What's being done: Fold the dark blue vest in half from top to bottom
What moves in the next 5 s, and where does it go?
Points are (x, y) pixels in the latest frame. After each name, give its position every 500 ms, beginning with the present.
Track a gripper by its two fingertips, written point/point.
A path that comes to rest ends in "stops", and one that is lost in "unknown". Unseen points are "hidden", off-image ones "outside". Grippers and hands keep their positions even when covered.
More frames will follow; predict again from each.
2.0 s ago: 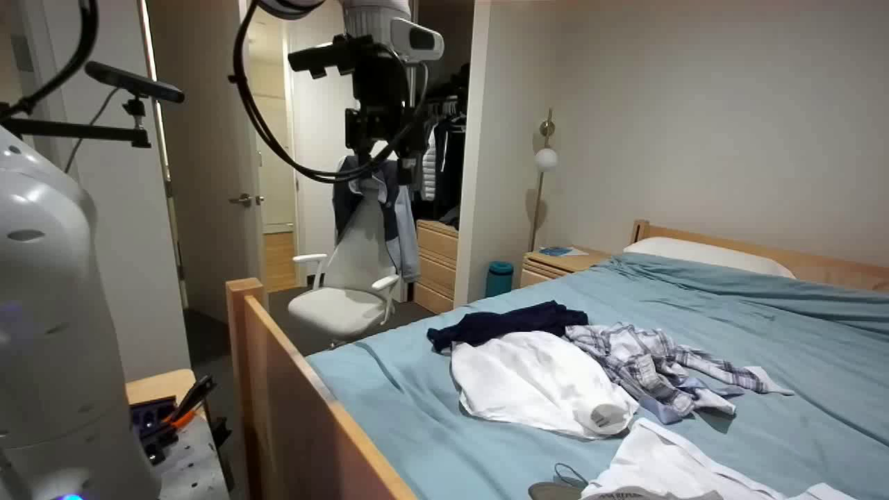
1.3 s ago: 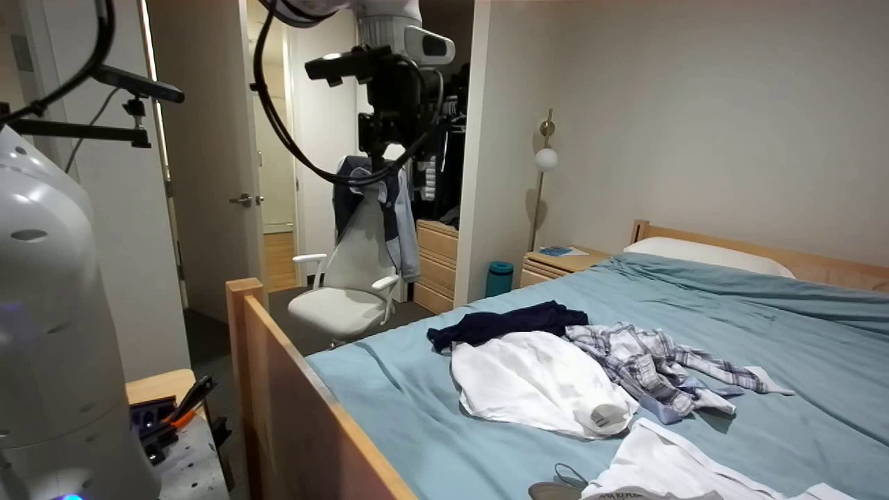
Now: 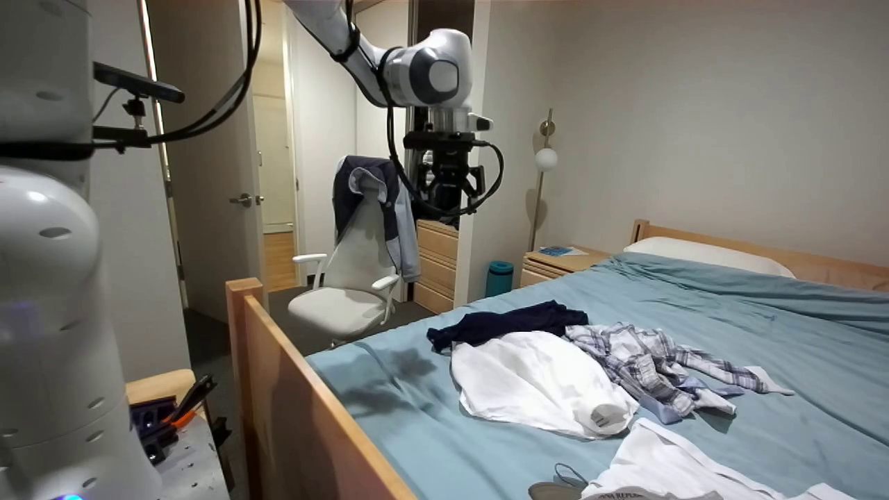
gripper: (469, 213)/(433, 210) (458, 215)/(424, 208) (442, 220)/(411, 210) (438, 219)/(407, 208) (438, 219)/(407, 208) (433, 229)/(404, 217) (443, 272)/(425, 258) (477, 318)/(462, 301) (468, 334)/(452, 316) (462, 346)/(453, 335) (459, 338)/(457, 336)

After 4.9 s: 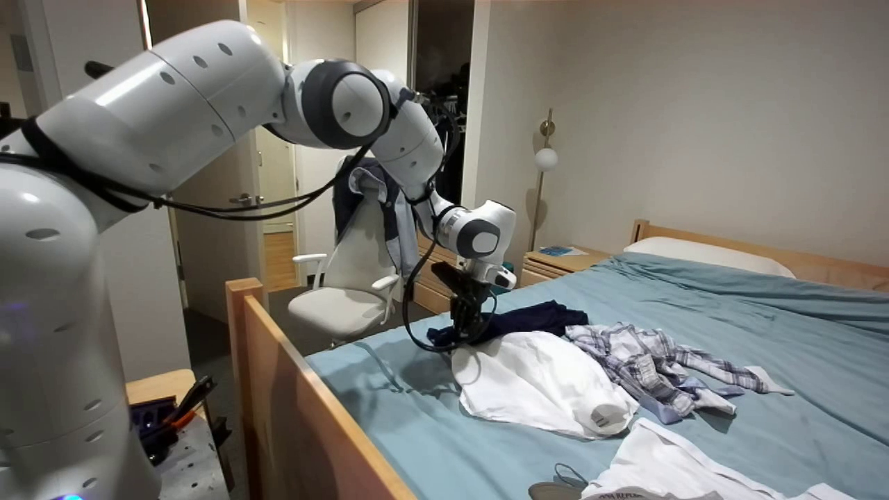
dark blue vest: (507, 324) (509, 318) (515, 301) (519, 299) (522, 297) (522, 297) (524, 302) (529, 309) (535, 307) (540, 311) (540, 317)
gripper: (458, 343)/(455, 339) (468, 313)/(467, 311) (496, 264)/(495, 263) (502, 258)/(500, 257) (519, 245)/(517, 244) (514, 248)/(513, 247) (519, 258)/(518, 257) (537, 280)/(535, 279) (552, 271)/(551, 270) (556, 271)/(549, 266) (550, 281)/(535, 270)

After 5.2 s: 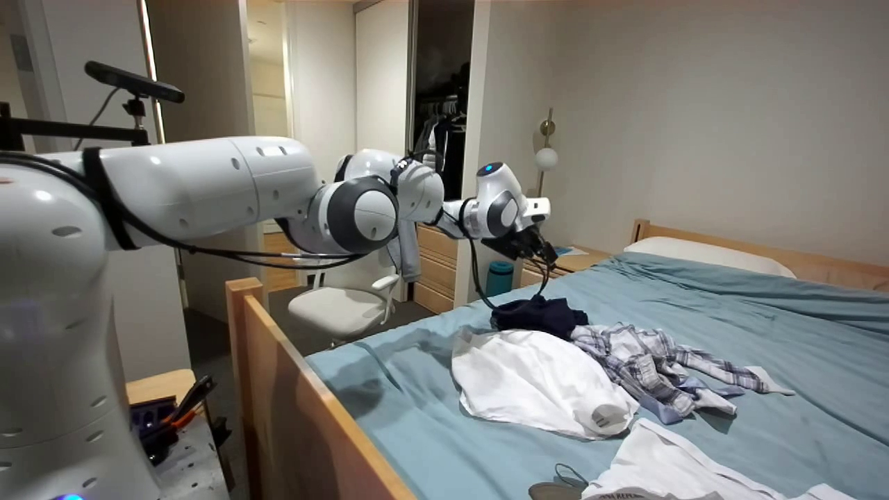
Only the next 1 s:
gripper: (552, 268)/(532, 258) (581, 201)/(556, 197) (611, 166)/(584, 162)

